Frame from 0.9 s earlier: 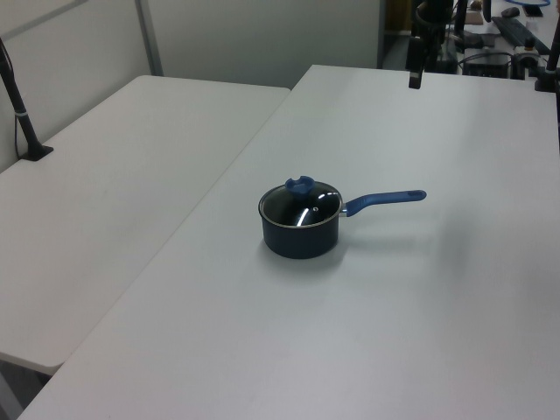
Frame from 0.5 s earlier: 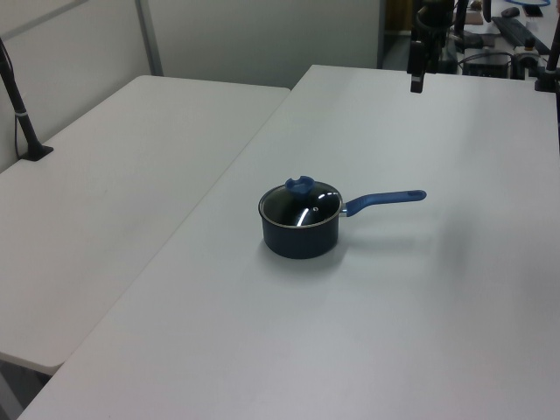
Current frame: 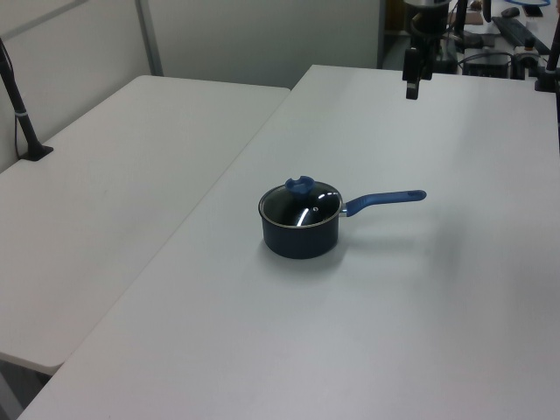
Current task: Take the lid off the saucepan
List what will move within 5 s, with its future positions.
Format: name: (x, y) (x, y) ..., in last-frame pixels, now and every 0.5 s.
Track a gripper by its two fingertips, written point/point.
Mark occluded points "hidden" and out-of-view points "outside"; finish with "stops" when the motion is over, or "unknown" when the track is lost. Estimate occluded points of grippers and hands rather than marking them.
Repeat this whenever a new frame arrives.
glass lid with blue knob: (300, 203) (300, 203) (300, 203) (300, 203) (300, 203) (300, 202) (297, 194) (303, 180) (323, 160) (360, 149) (390, 161)
gripper: (425, 81)/(412, 99) (375, 109)/(368, 127) (328, 137)/(322, 158) (304, 165)/(300, 187) (299, 176)/(295, 196) (294, 184)/(290, 203) (288, 181)/(285, 194) (292, 172)/(288, 184) (315, 144)/(310, 156) (353, 134)/(350, 145) (391, 150)/(390, 162)

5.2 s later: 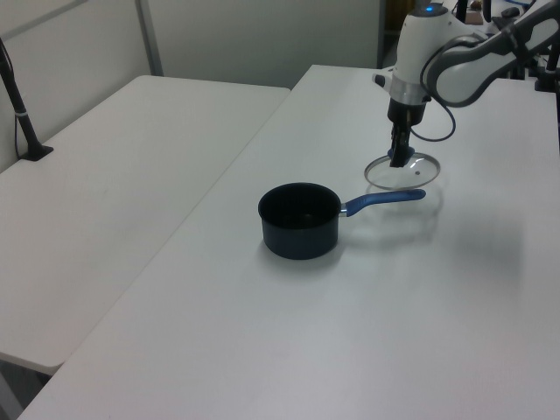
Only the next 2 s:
glass lid with blue knob: (402, 170) (388, 187) (383, 188) stops
gripper: (395, 159)/(395, 171) (383, 174)/(381, 187) (379, 162)/(376, 184) (401, 110)/(393, 131) (419, 79)/(403, 97)

